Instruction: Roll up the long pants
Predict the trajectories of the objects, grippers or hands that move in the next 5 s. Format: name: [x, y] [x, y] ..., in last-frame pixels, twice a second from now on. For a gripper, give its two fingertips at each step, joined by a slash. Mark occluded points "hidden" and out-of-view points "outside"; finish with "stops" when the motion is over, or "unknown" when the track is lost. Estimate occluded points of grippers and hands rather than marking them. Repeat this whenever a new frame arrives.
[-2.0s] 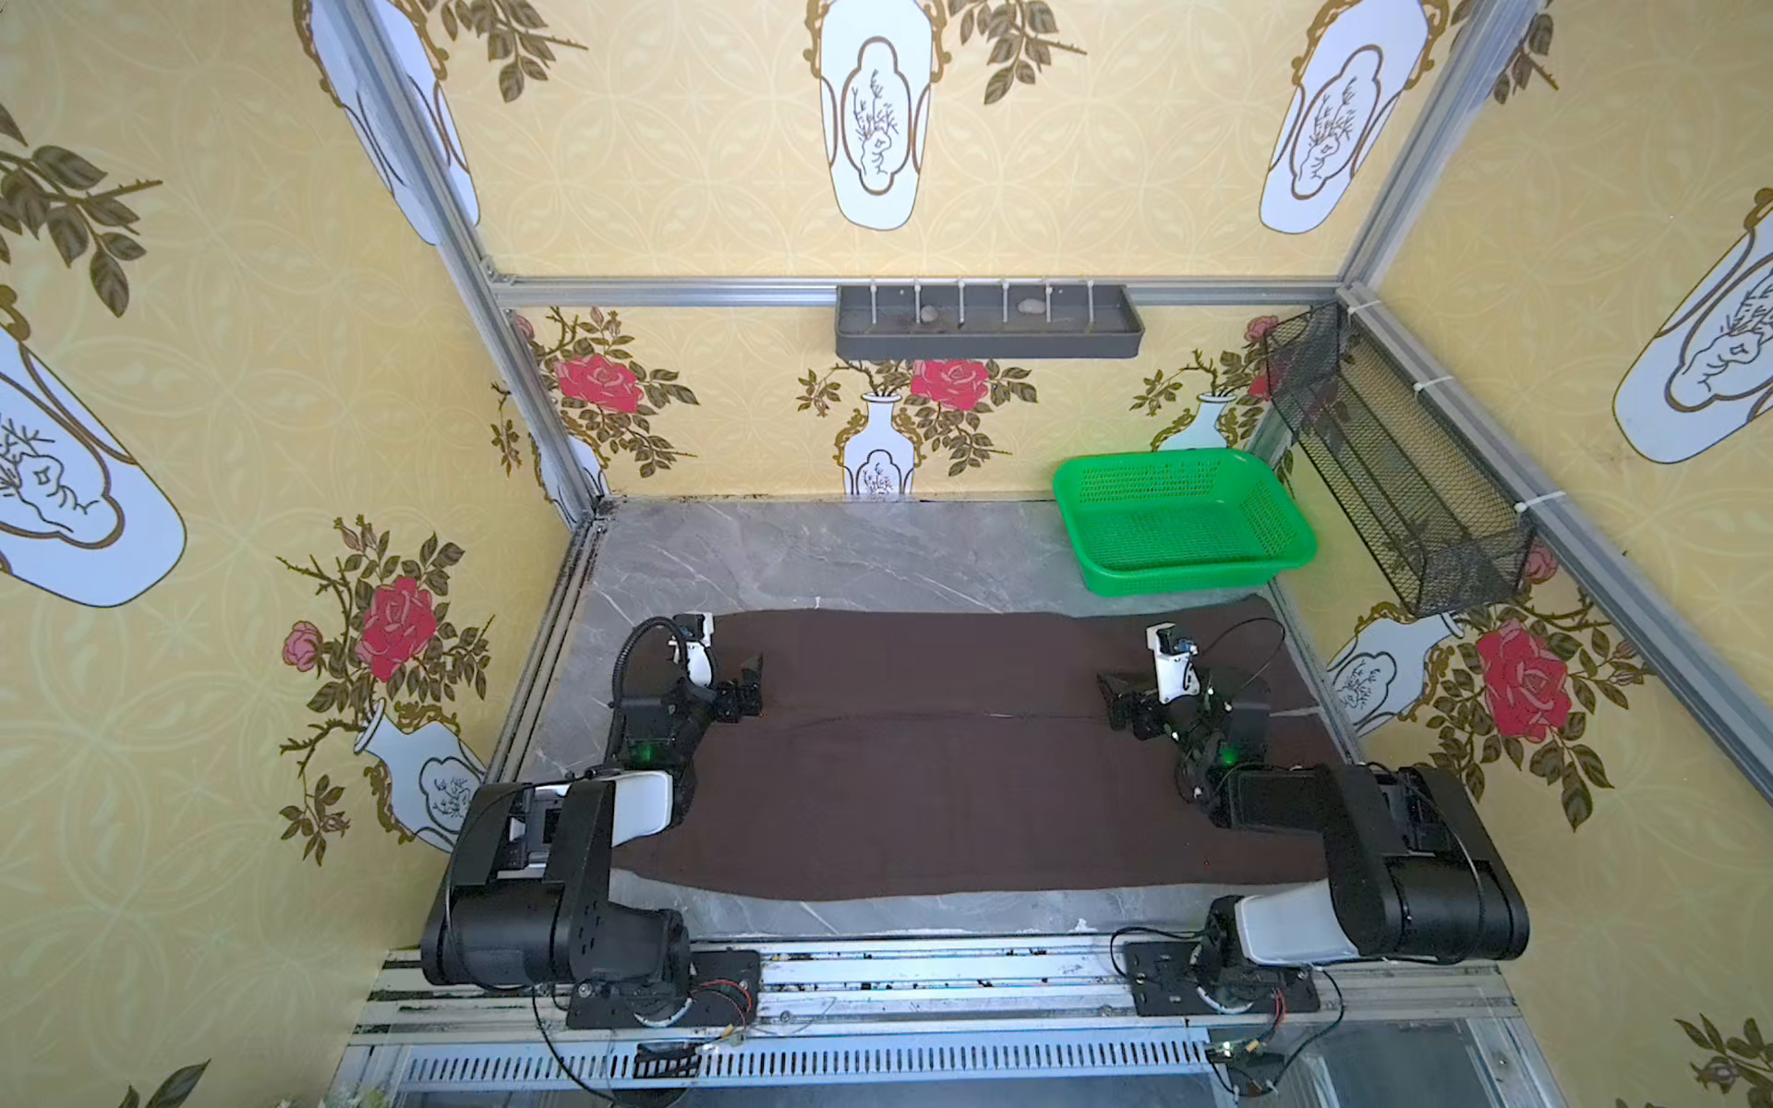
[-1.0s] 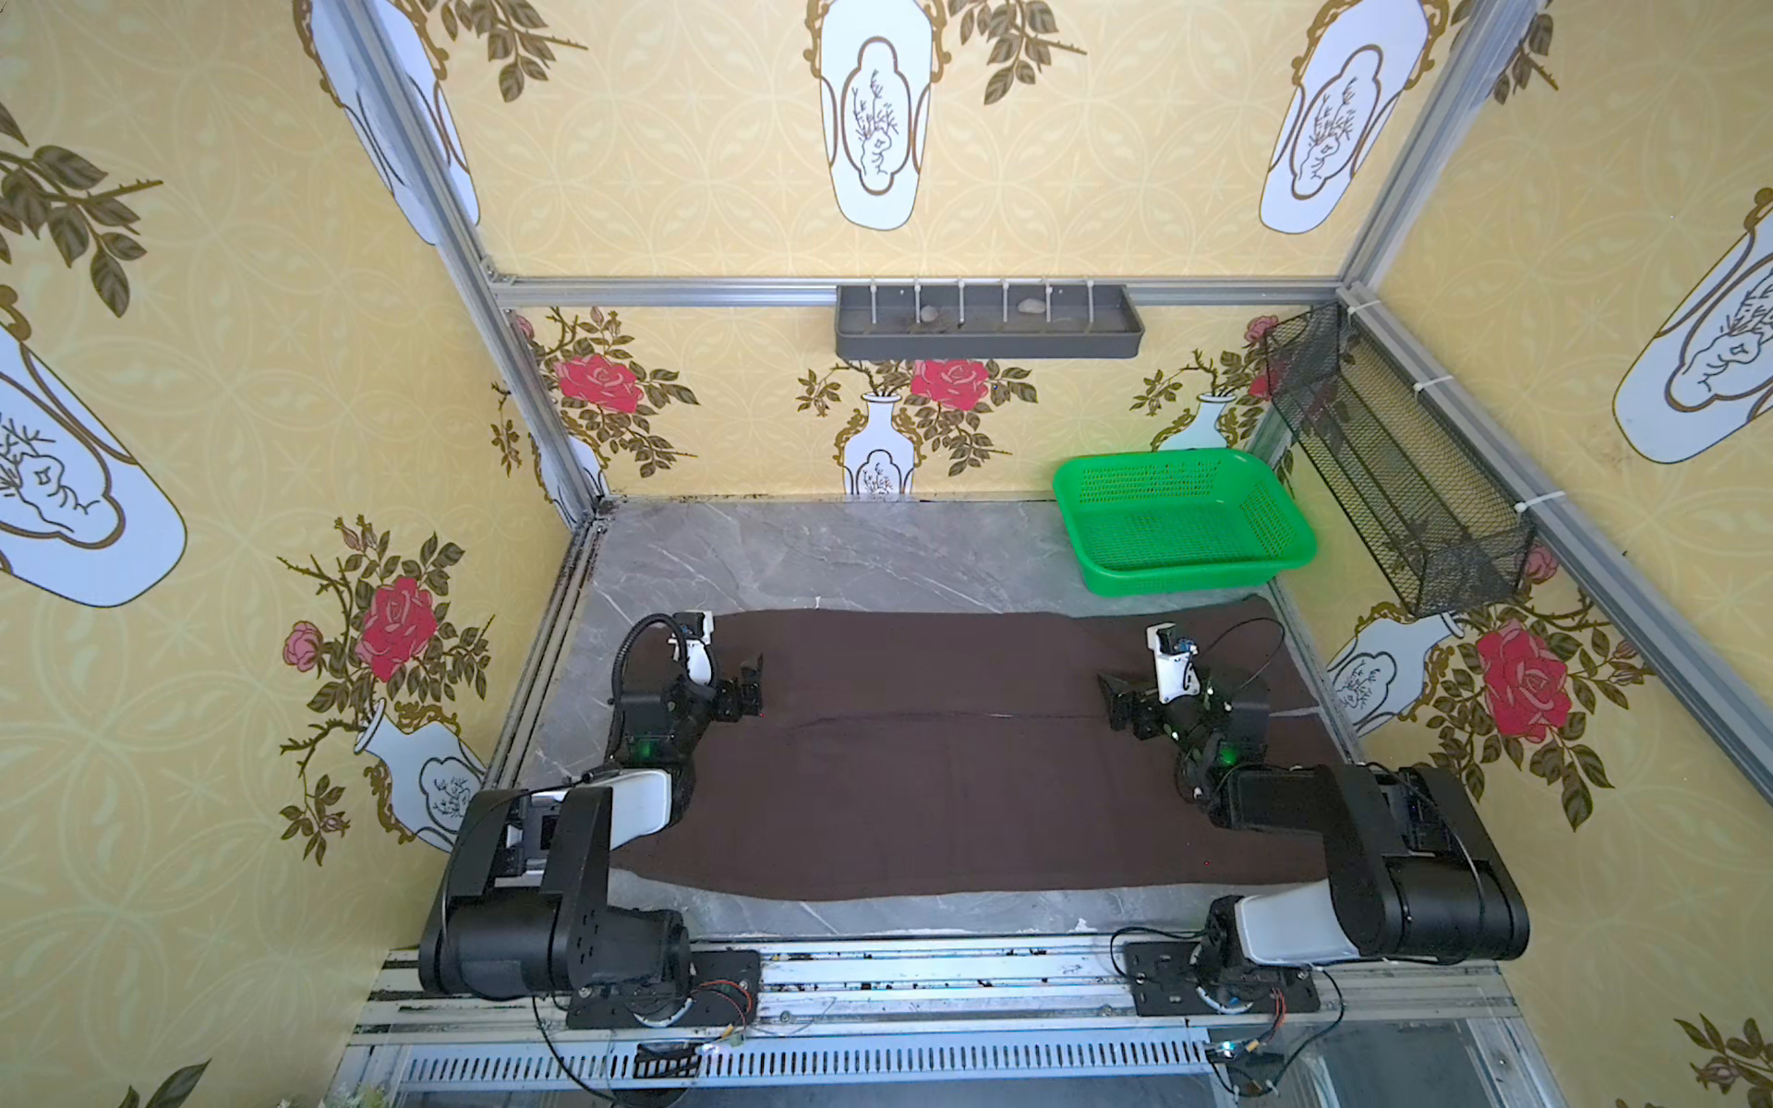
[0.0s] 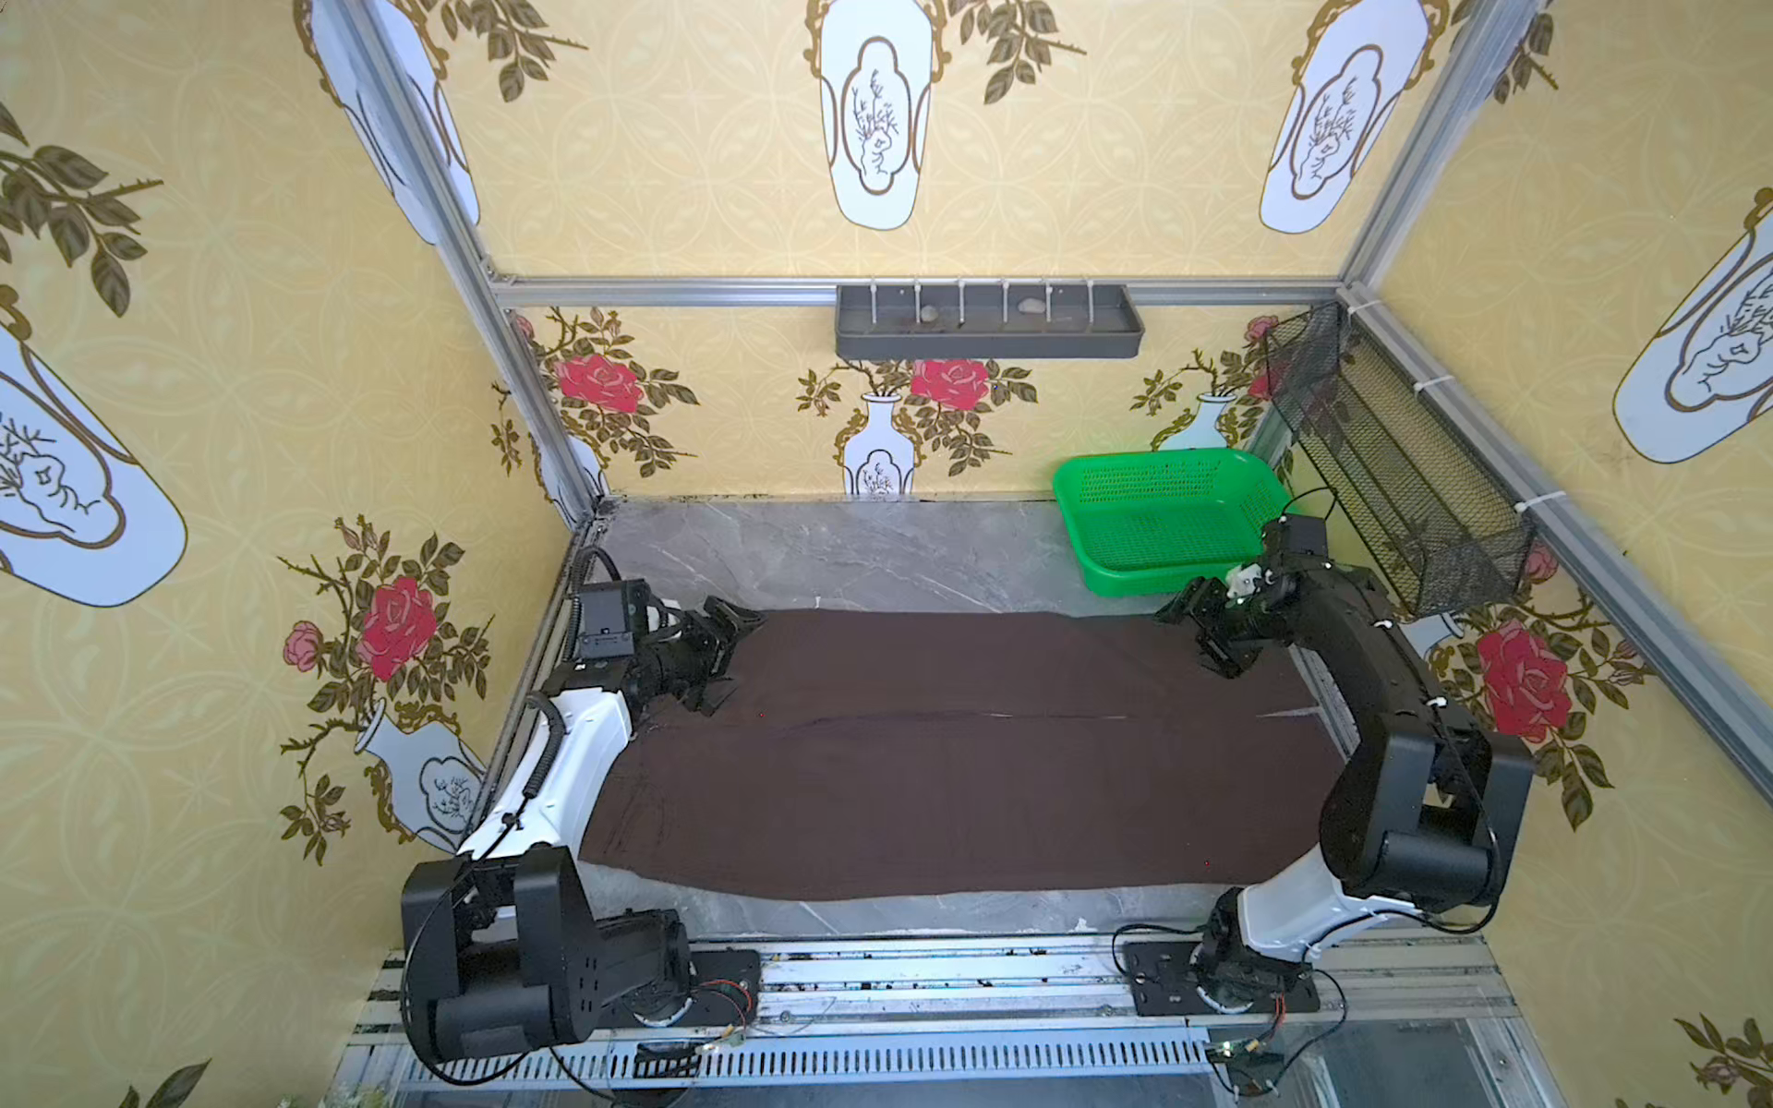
robot's left gripper: [743, 672]/[763, 622] [769, 645]/[769, 644] [729, 650]/[754, 599] [732, 639]/[749, 594] [737, 615]/[753, 577] [741, 633]/[754, 605] [743, 635]/[752, 616] [742, 638]/[743, 636] [730, 622]/[733, 618] [742, 617]/[754, 595] [747, 626]/[756, 608]
robot's right gripper: [1156, 616]/[1187, 651] [1178, 649]/[1179, 650] [1155, 631]/[1184, 667] [1126, 625]/[1158, 657] [1098, 638]/[1130, 667] [1098, 630]/[1129, 657] [1138, 631]/[1162, 663] [1142, 605]/[1161, 637] [1123, 611]/[1140, 642] stops

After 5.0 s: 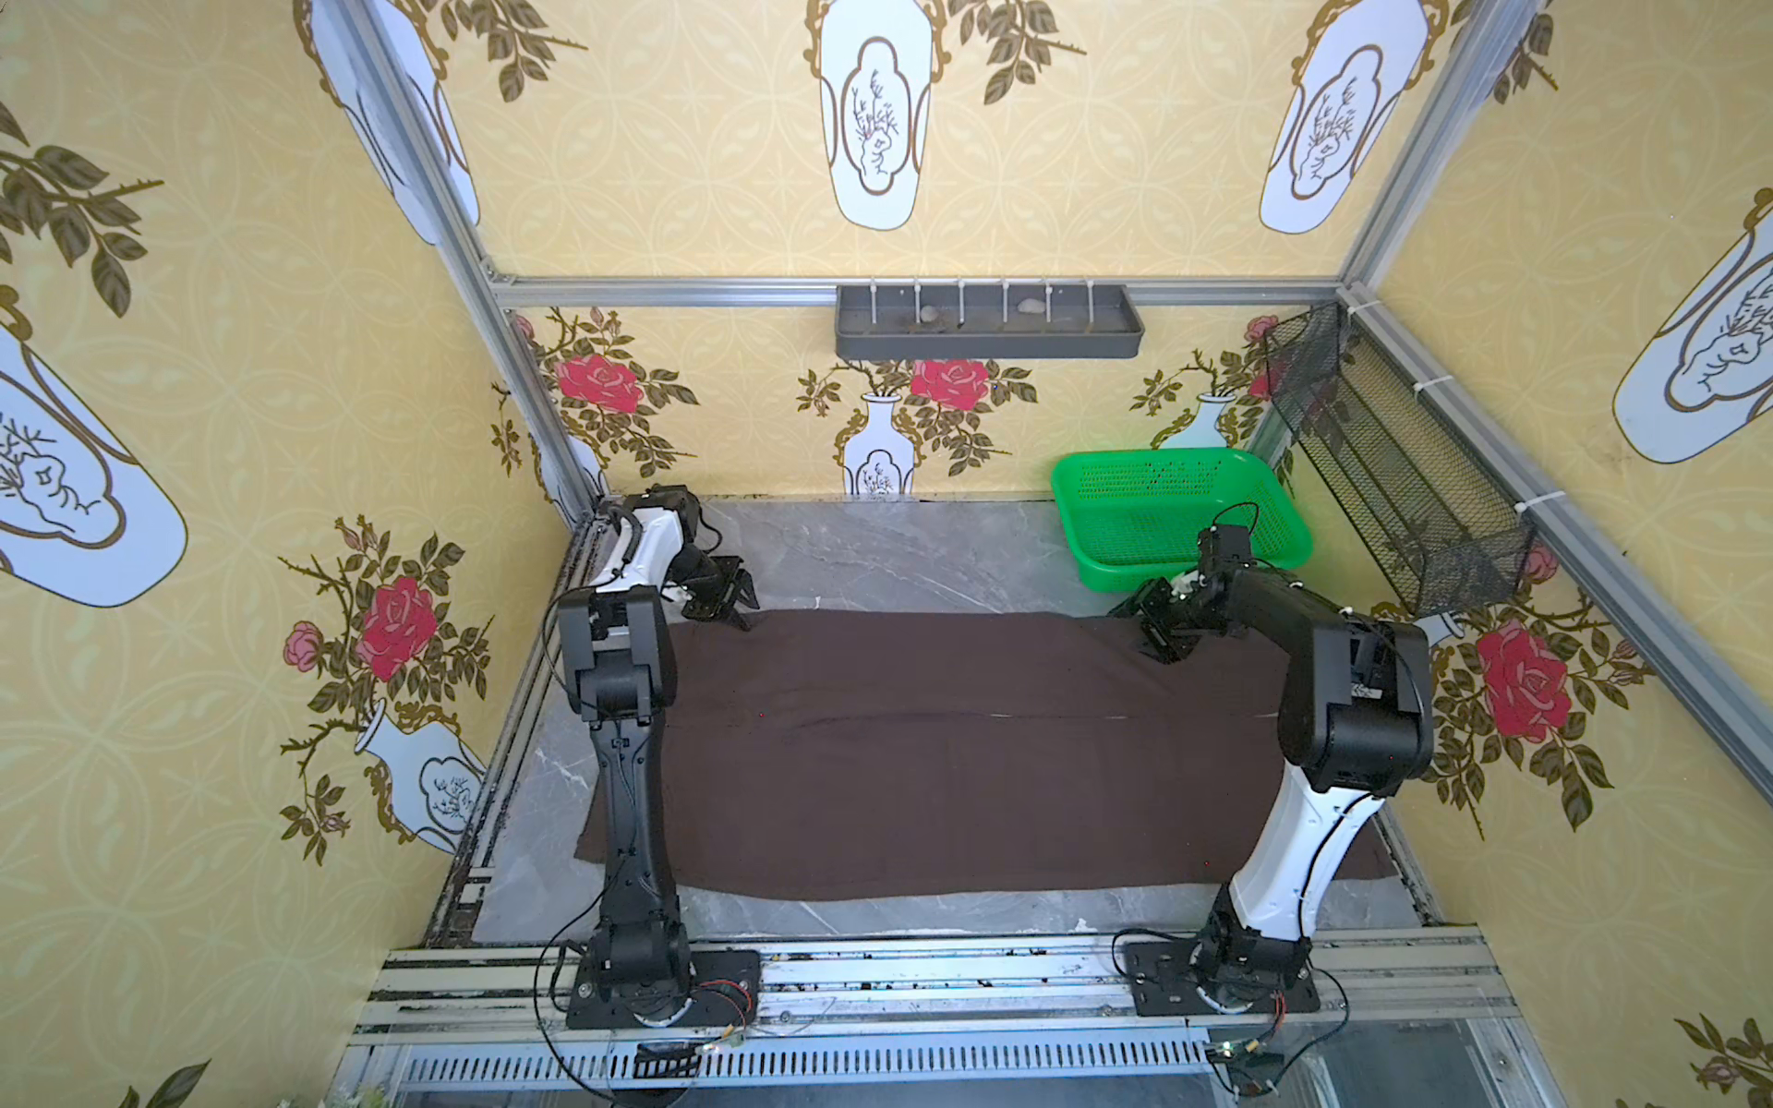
brown long pants: [975, 753] [975, 753] [975, 753] [975, 753] [975, 756] [984, 767] [993, 776] [1001, 780] stops
robot's left gripper: [747, 626]/[756, 608] [749, 639]/[755, 621] [756, 639]/[756, 638] [725, 623]/[726, 623] [734, 635]/[734, 635] [734, 691]/[734, 690] [731, 770]/[731, 770] [719, 852]/[720, 852] [727, 843]/[728, 843] stops
robot's right gripper: [1112, 612]/[1133, 642] [1113, 612]/[1135, 640] [1114, 617]/[1136, 645] [1117, 605]/[1133, 635] [1100, 595]/[1113, 625] [1096, 595]/[1109, 624] [1093, 607]/[1106, 632] [1094, 624]/[1111, 647] [1078, 606]/[1095, 629] [1066, 622]/[1083, 641] [1069, 634]/[1087, 650]

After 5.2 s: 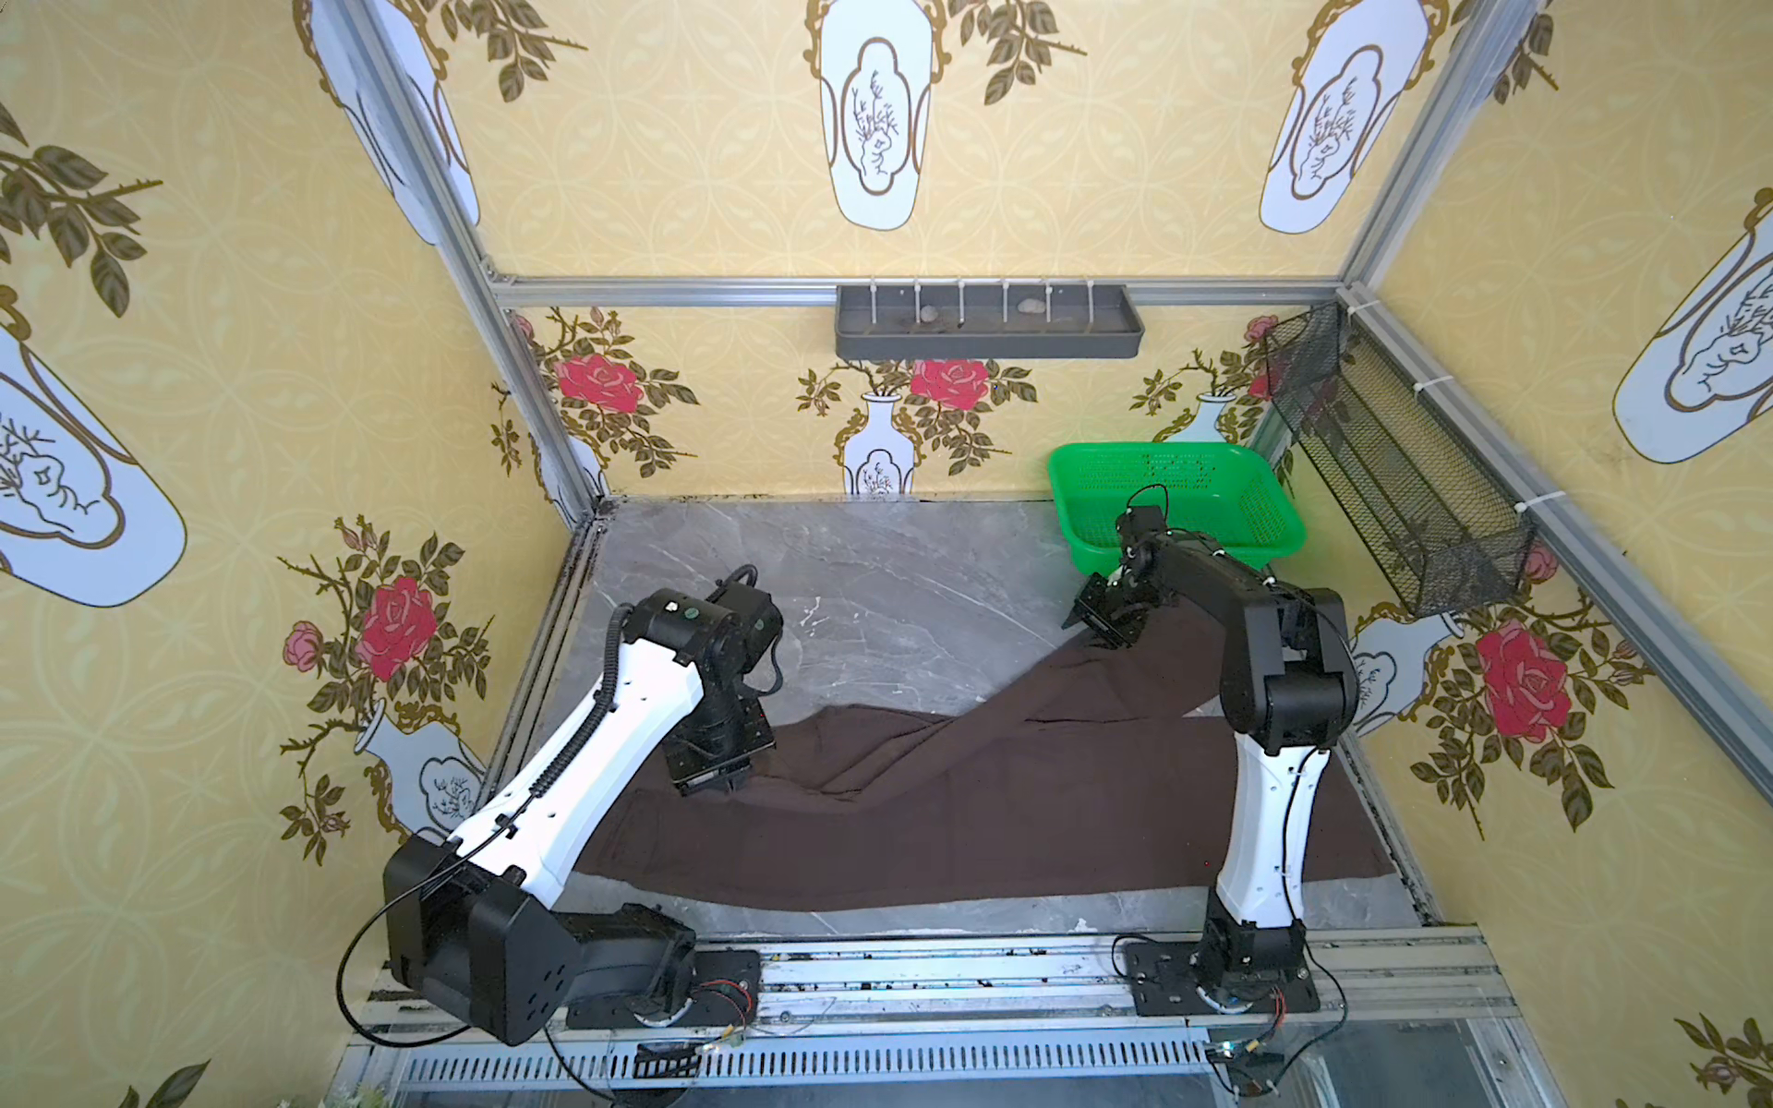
brown long pants: [1008, 784] [1008, 787] [1008, 787] [1008, 787] [1008, 787] [1011, 788] [1016, 789] [1019, 789] [1018, 789] [1004, 782] [988, 750]
robot's left gripper: [731, 784]/[731, 784] [734, 770]/[734, 770] [719, 781]/[720, 780] [714, 778]/[715, 778] [708, 765]/[709, 765] [695, 814]/[696, 814] [691, 848]/[692, 847] [691, 844]/[692, 844] [688, 833]/[688, 833] [693, 746]/[693, 746] [720, 610]/[721, 610]
robot's right gripper: [1069, 635]/[1087, 651] [1073, 641]/[1092, 655] [1087, 652]/[1094, 658] [1115, 672]/[1115, 672] [1142, 657]/[1157, 668] [1113, 632]/[1128, 646] [1067, 641]/[1081, 654] [1062, 652]/[1077, 662] [1074, 666]/[1074, 666] [1105, 646]/[1105, 646] [1165, 599]/[1165, 600]

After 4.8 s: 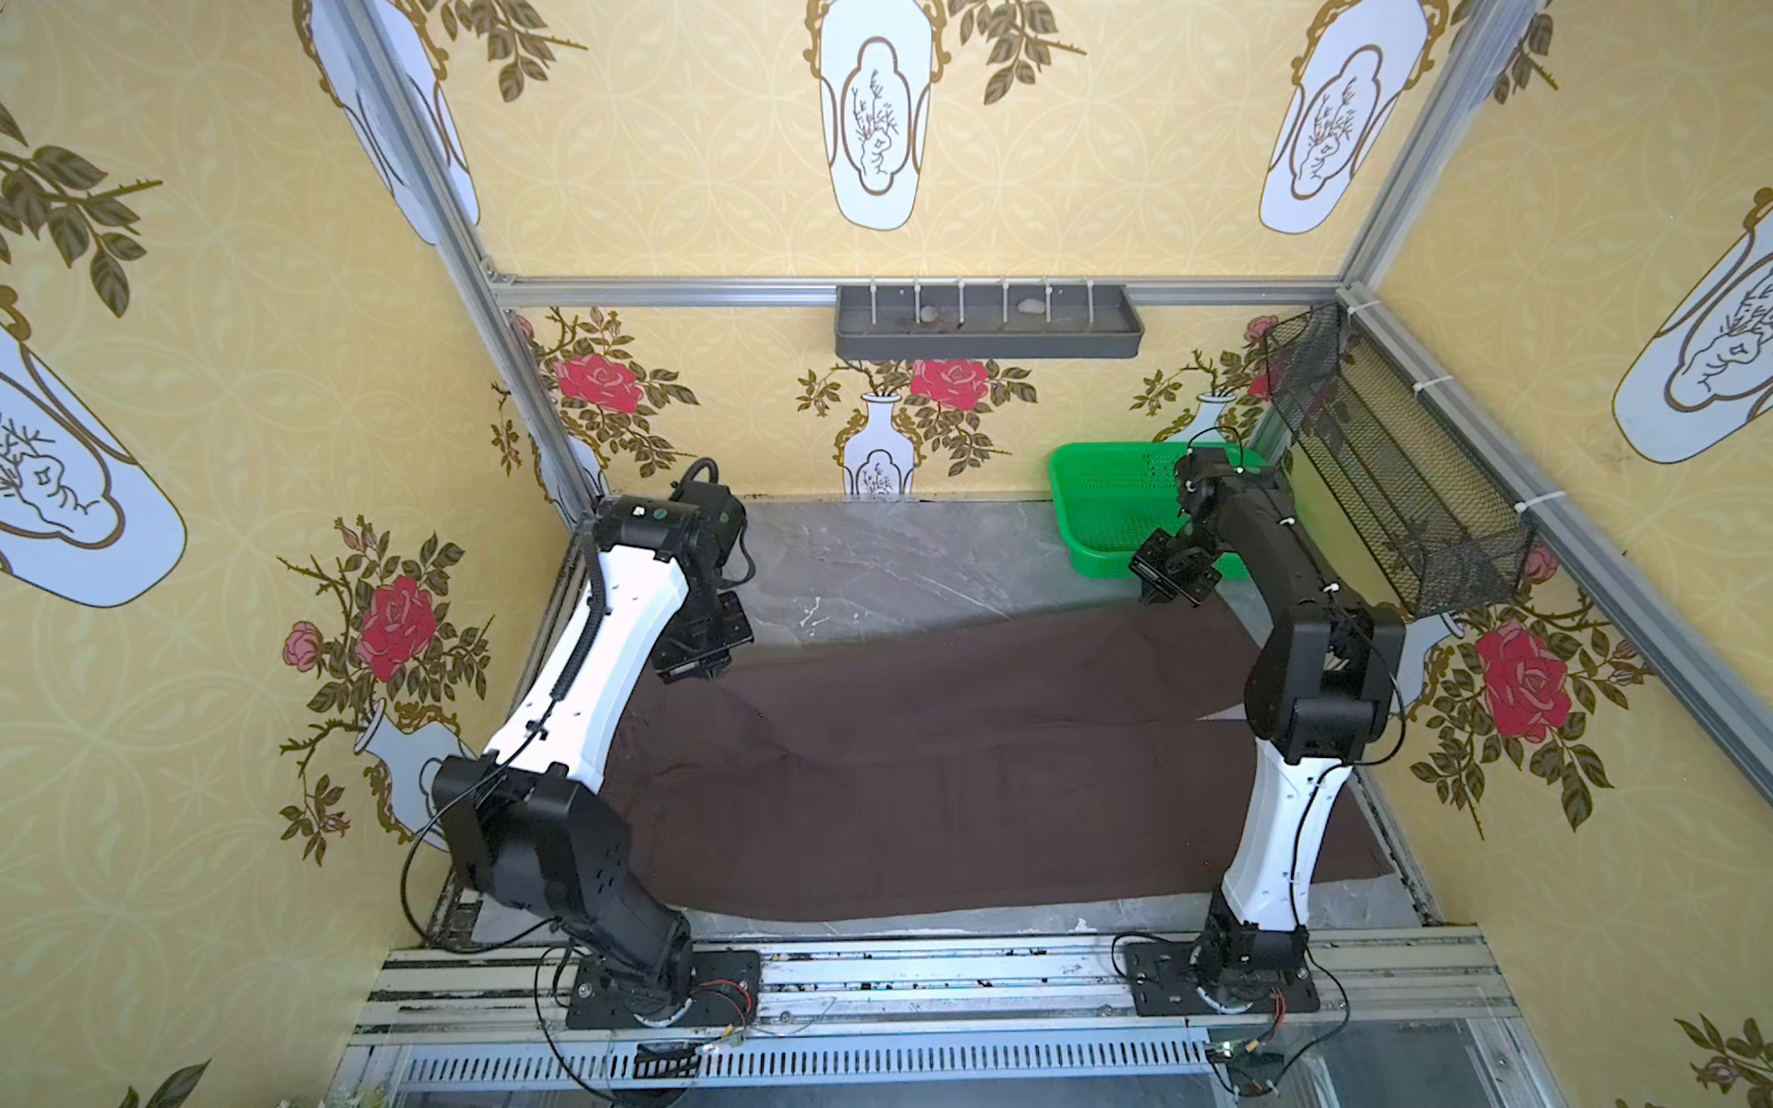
brown long pants: [981, 765] [997, 731] [989, 734] [981, 765] [988, 795] [975, 807] [970, 812] [970, 812] [964, 806] [953, 795] [921, 773]
robot's left gripper: [708, 668]/[709, 668] [737, 572]/[738, 571] [714, 564]/[714, 563] [682, 669]/[682, 669] [669, 772]/[669, 772] [657, 788]/[683, 772] [681, 744]/[703, 732] [673, 710]/[693, 699] [691, 739]/[704, 730] [688, 707]/[688, 706] [657, 673]/[657, 673]
robot's right gripper: [1148, 597]/[1148, 597] [1173, 594]/[1173, 594] [1165, 566]/[1165, 566] [1181, 646]/[1182, 647] [1209, 763]/[1209, 764] [1207, 813]/[1233, 832] [1177, 767]/[1195, 781] [1176, 763]/[1194, 776] [1185, 742]/[1202, 755] [1202, 755]/[1219, 769] [1231, 734]/[1248, 748]

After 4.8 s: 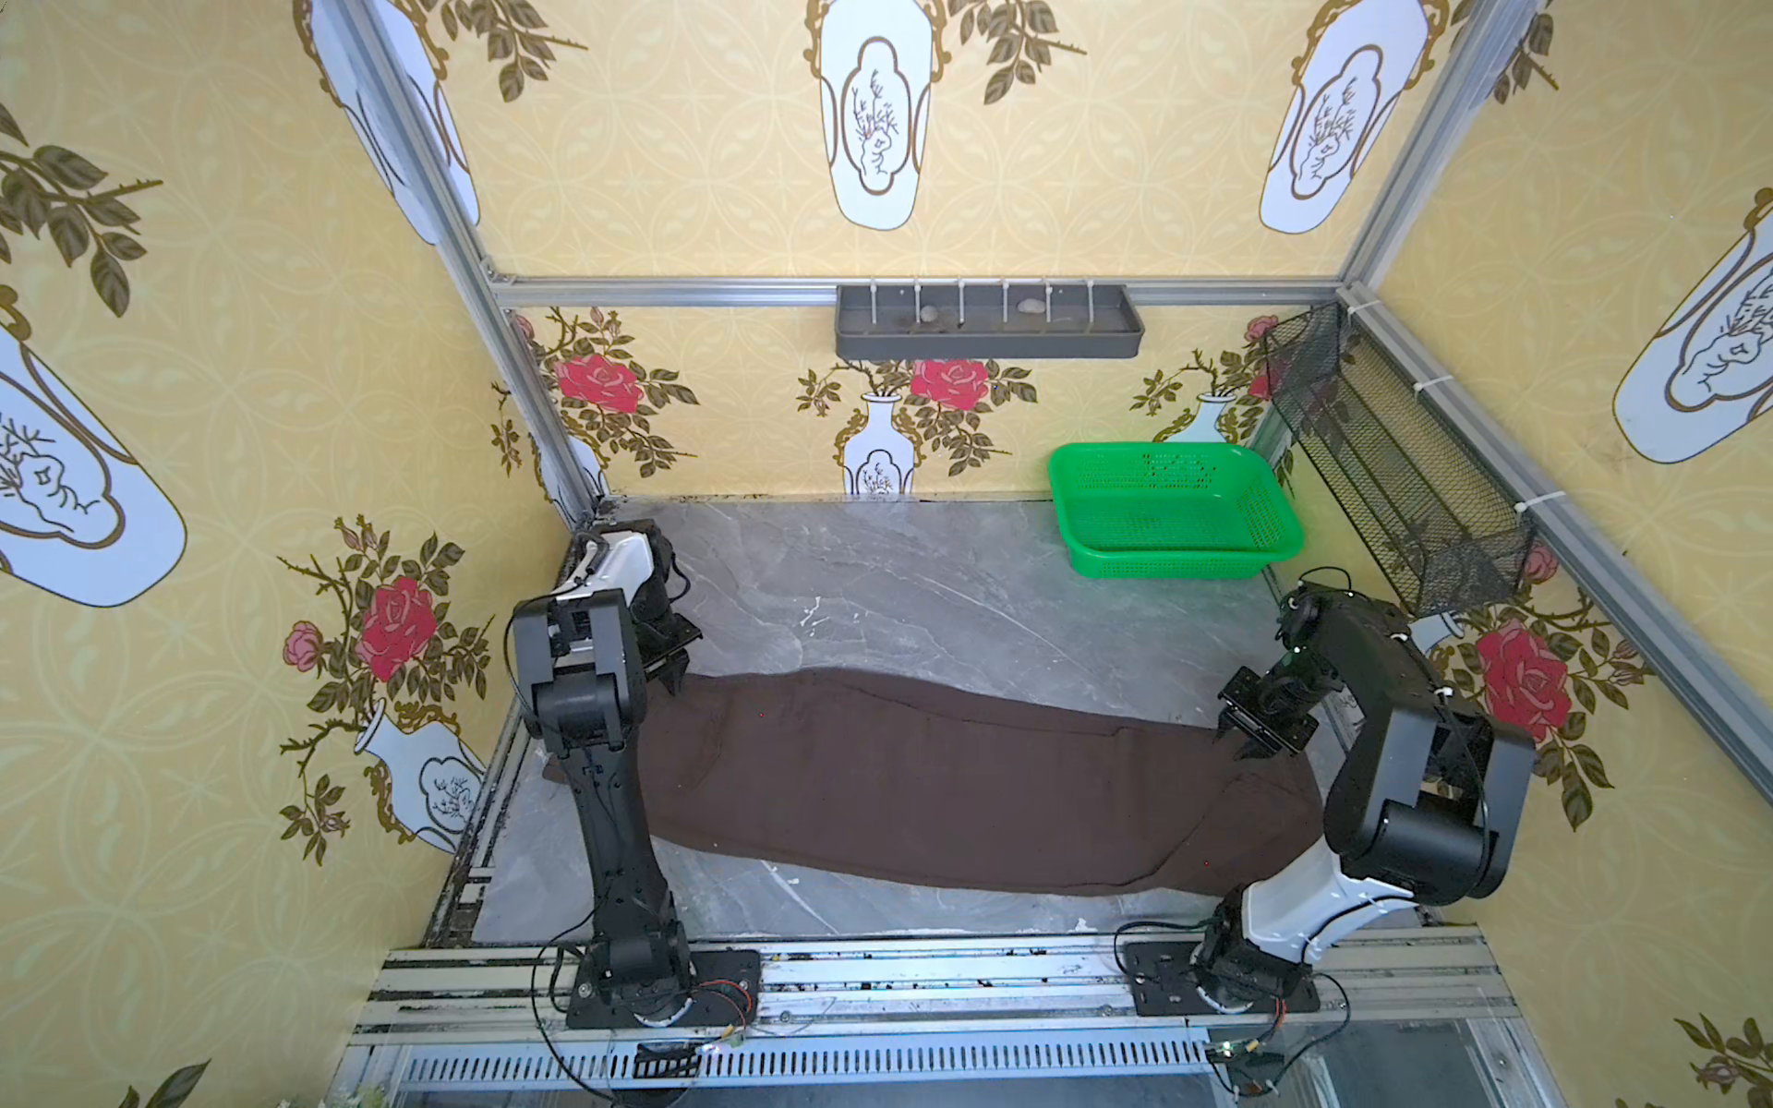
brown long pants: [934, 781] [903, 762] [892, 759] [892, 759] [889, 759] [887, 755] [885, 752] [879, 746] [867, 737] stops
robot's left gripper: [670, 689]/[670, 689] [644, 664]/[644, 664] [635, 665]/[636, 665] [633, 663]/[633, 663] [628, 664]/[629, 664] [624, 664]/[624, 664] [621, 666]/[621, 665] [622, 667]/[622, 667] [589, 612]/[607, 597] [691, 606]/[711, 591] [768, 659]/[788, 647]
robot's right gripper: [1218, 738]/[1235, 752] [1230, 748]/[1248, 763] [1221, 738]/[1238, 750] [1212, 738]/[1228, 748] [1223, 741]/[1226, 742] [1252, 746]/[1255, 747] [1249, 737]/[1269, 749] [1250, 725]/[1262, 733] [1241, 676]/[1259, 687] [1131, 689]/[1149, 698] [1132, 710]/[1149, 718]

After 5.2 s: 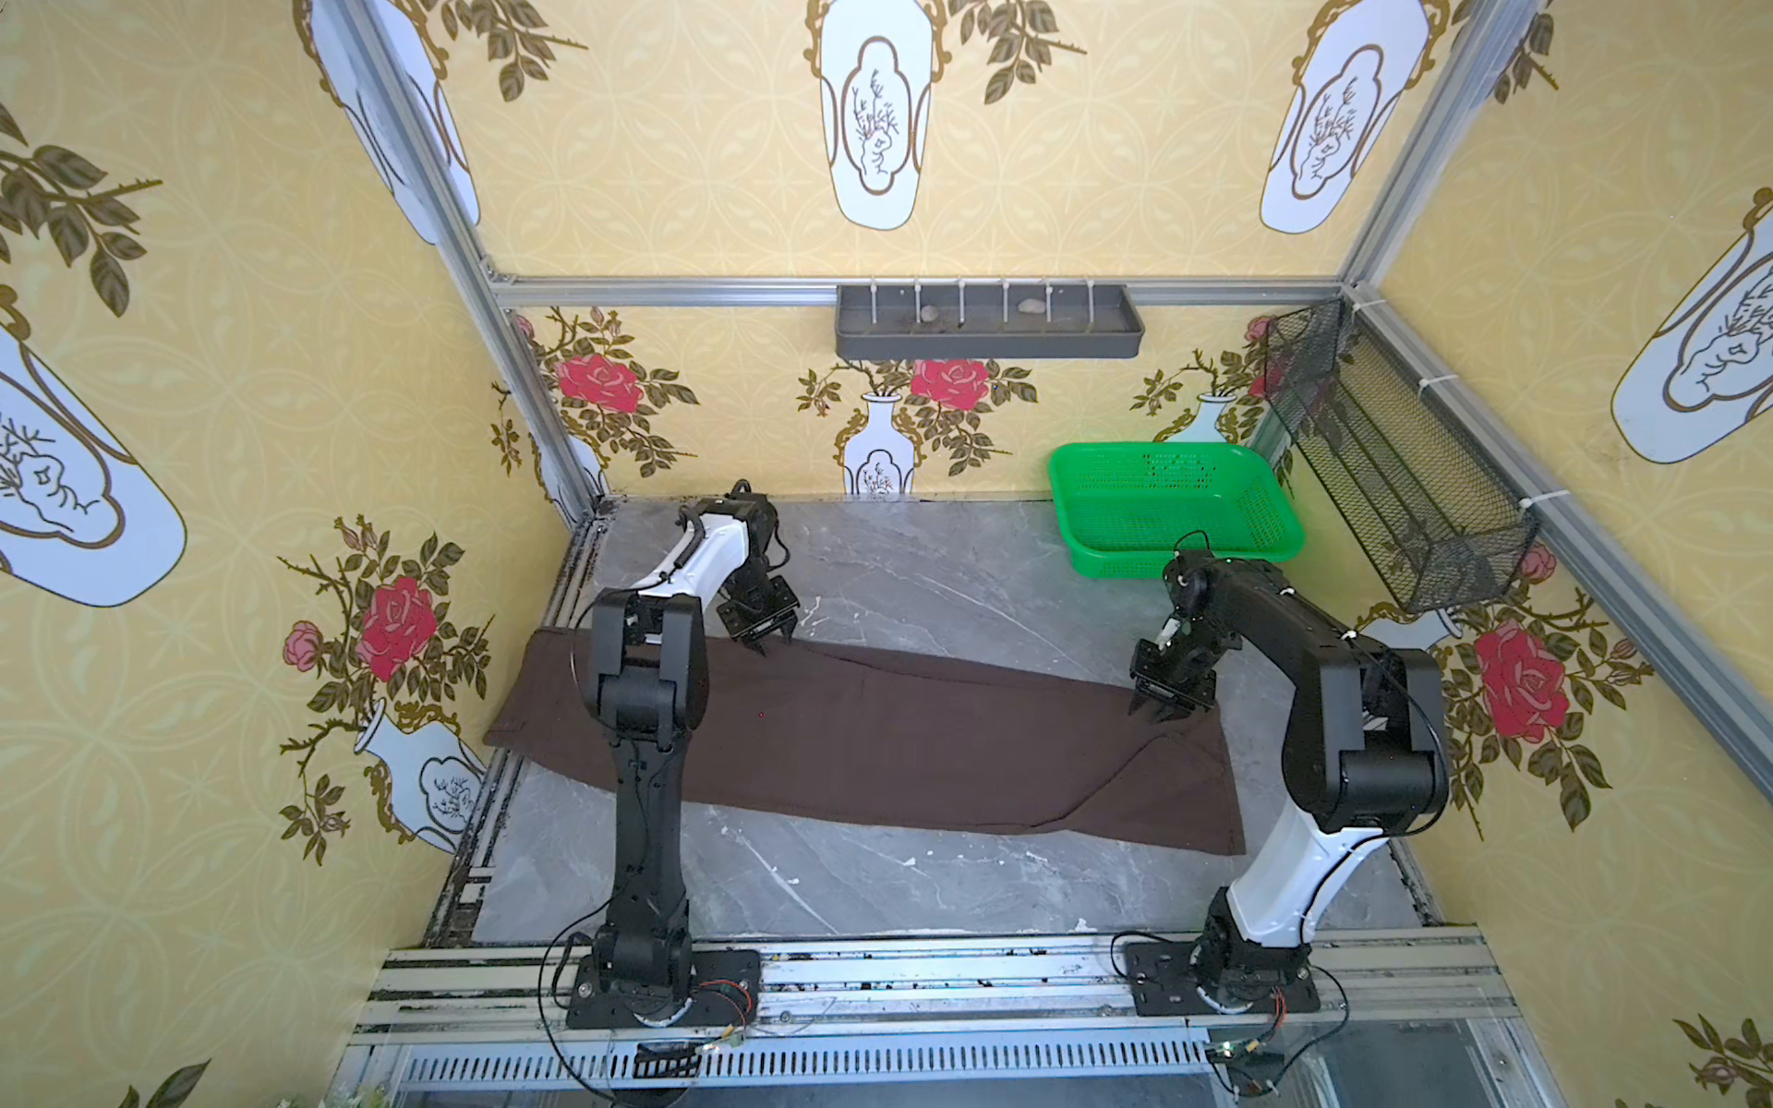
brown long pants: [862, 734] [862, 734] [862, 734] [862, 734] [864, 720] [864, 713] [864, 707] [859, 702] [839, 695] stops
robot's left gripper: [766, 649]/[786, 639] [766, 637]/[784, 629] [766, 653]/[780, 648] [769, 651]/[769, 651] [775, 608]/[775, 608] [776, 616]/[776, 616] [771, 616]/[771, 616] [734, 615]/[734, 615] [714, 603]/[737, 587] [700, 593]/[731, 571] [662, 616]/[693, 594]
robot's right gripper: [1131, 710]/[1148, 718] [1130, 710]/[1147, 718] [1126, 705]/[1143, 713] [1126, 707]/[1143, 715] [1123, 717]/[1139, 725] [1091, 734]/[1106, 739] [1158, 786]/[1173, 793] [1207, 793]/[1236, 801] [1214, 756]/[1245, 765] [1158, 704]/[1192, 717] [1137, 733]/[1163, 740]

